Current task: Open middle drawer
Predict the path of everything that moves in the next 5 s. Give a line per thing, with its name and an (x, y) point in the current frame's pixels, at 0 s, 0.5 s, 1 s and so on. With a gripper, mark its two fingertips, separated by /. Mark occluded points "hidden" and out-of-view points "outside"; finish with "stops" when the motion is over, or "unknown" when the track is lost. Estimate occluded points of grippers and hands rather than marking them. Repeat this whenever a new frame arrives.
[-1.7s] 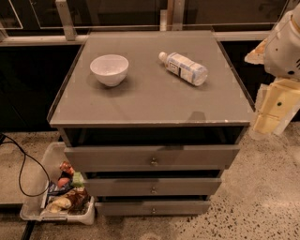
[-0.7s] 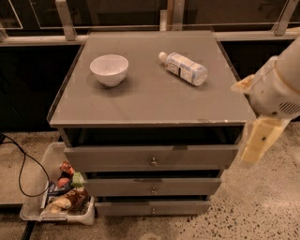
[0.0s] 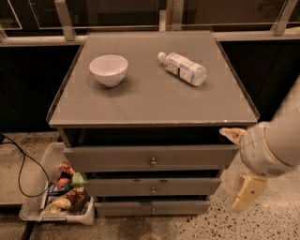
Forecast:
robot gripper: (220, 131)/(235, 210) (218, 132)/(234, 210) (207, 145)/(220, 218) (198, 165)/(207, 232) (195, 178)/(199, 238) (193, 179)/(195, 238) (187, 186)/(190, 238) (184, 189)/(187, 237) (190, 178)/(185, 230) (191, 176)/(185, 226) (193, 171)/(186, 215)

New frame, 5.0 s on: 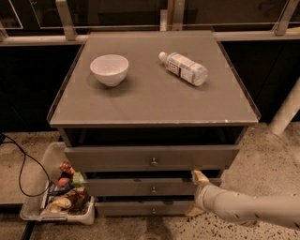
robot gripper: (193, 171)/(186, 215) (195, 171)/(189, 211) (197, 171)/(192, 207) (198, 171)/(191, 207) (199, 171)/(191, 208) (199, 171)/(191, 209) (203, 171)/(192, 204) (208, 171)/(193, 199) (208, 171)/(193, 199) (199, 171)/(191, 206) (195, 171)/(189, 206)

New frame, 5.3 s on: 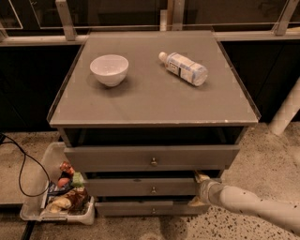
robot gripper: (195, 171)/(189, 204) (193, 172)/(188, 194) (192, 173)/(188, 191) (192, 175)/(188, 192) (191, 176)/(188, 193) (191, 176)/(188, 193) (191, 176)/(188, 193) (191, 177)/(188, 193) (190, 178)/(187, 194) stops

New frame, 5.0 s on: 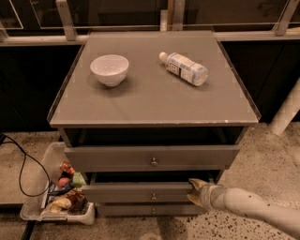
gray drawer with metal knob: (153, 187) (153, 187) (153, 187) (153, 189) (152, 190) (152, 192) (152, 193) (152, 193) (152, 193) (153, 199) (152, 202)
robot gripper: (189, 180)/(187, 195) (189, 180)/(187, 195) (189, 180)/(187, 195) (189, 182)/(188, 209) (188, 184)/(186, 216) (189, 189)/(187, 208) (189, 191)/(187, 206) (189, 191)/(187, 206) (189, 191)/(187, 206) (191, 202)/(190, 219) (191, 208)/(190, 225)

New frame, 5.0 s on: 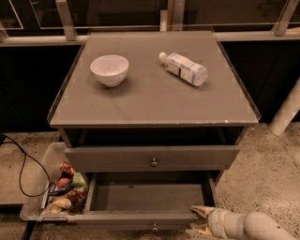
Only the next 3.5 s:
robot gripper: (191, 208)/(190, 225) (191, 207)/(190, 224) (191, 207)/(190, 224) (191, 208)/(187, 228) (190, 213)/(185, 234) (189, 217)/(187, 234) (189, 217)/(191, 229) (189, 217)/(190, 230)

